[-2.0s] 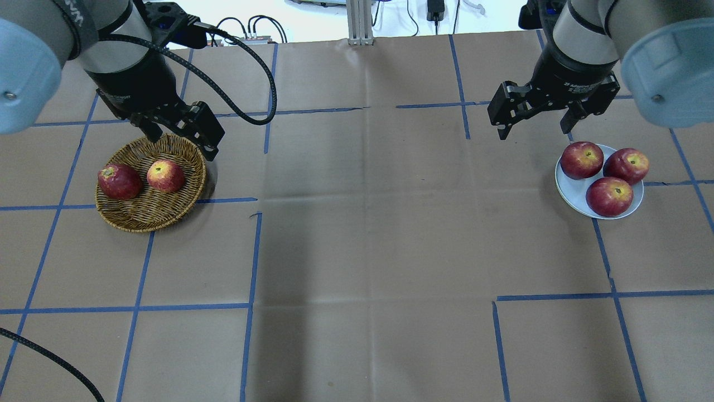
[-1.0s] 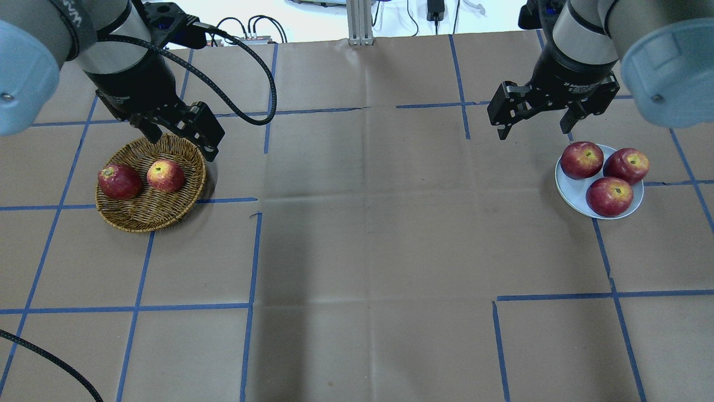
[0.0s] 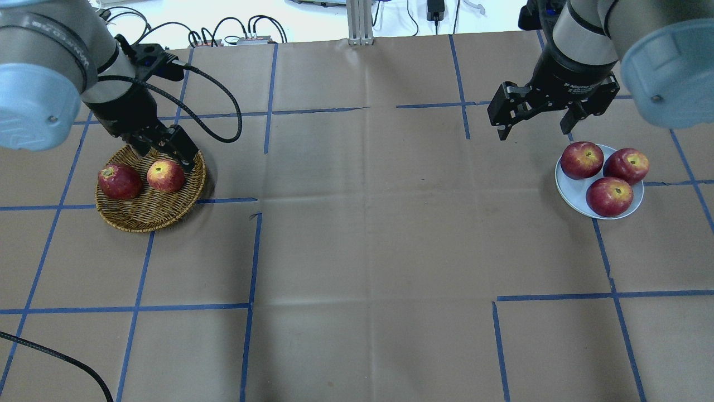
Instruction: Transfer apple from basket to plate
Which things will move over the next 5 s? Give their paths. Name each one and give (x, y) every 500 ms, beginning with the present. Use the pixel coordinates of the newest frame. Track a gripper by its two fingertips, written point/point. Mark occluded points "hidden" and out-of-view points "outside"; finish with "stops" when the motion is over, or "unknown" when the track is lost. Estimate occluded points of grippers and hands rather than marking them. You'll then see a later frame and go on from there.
red-yellow apple: (165, 176) (165, 176) (165, 176) (165, 176) (175, 173) (227, 165) (292, 170) (346, 177) (362, 176) stops
robot's left gripper: (148, 152)/(189, 167) (146, 150)/(178, 167) (147, 160)/(175, 177) (155, 171)/(178, 185) (156, 168)/(173, 177) (199, 155)/(220, 162) (289, 174)/(312, 179) (337, 177)/(359, 180) (354, 177)/(374, 180) (348, 174)/(379, 179) (310, 149)/(352, 155)

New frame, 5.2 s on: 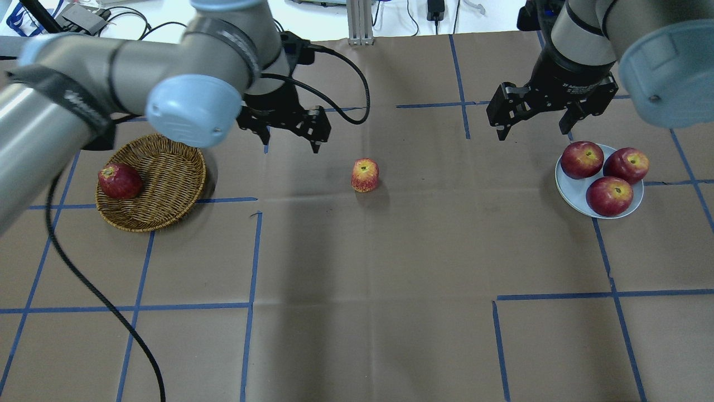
red-yellow apple: (365, 175) (365, 175) (365, 175) (365, 175) (365, 175) (365, 175) (365, 175) (365, 175) (388, 160) (439, 129) (562, 110)
robot's left gripper: (272, 142)/(317, 149) (176, 147)/(230, 153) (158, 153)/(213, 160) stops
robot's right gripper: (503, 135)/(560, 130) (497, 130)/(555, 125) (436, 134)/(490, 130) (371, 150)/(419, 149) (347, 168)/(390, 166) (349, 176)/(388, 174) (348, 178)/(385, 176) (352, 178)/(381, 176) (360, 164)/(382, 163) (427, 130)/(451, 128) (549, 112)/(575, 107)

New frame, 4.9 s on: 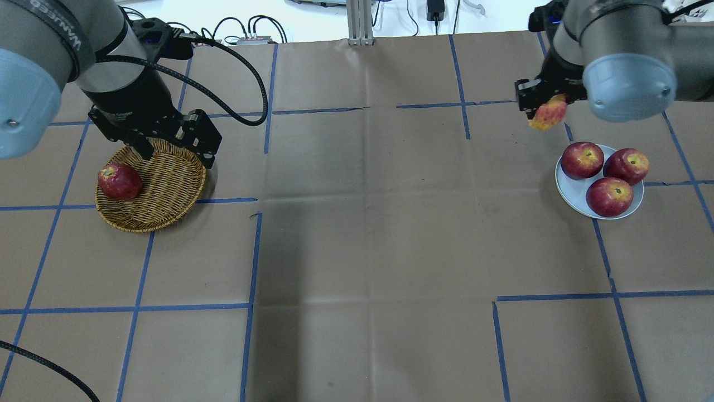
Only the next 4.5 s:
red-yellow apple: (548, 112) (610, 123) (631, 141) (623, 157) stops
robot's right gripper: (528, 113)/(554, 109) (612, 123)/(636, 118) (618, 148)/(640, 142) (609, 161)/(630, 155) (606, 159)/(642, 150) (619, 130)/(663, 119) (590, 123)/(640, 116) (526, 135)/(582, 134) (501, 132)/(559, 132) (501, 131)/(558, 131)

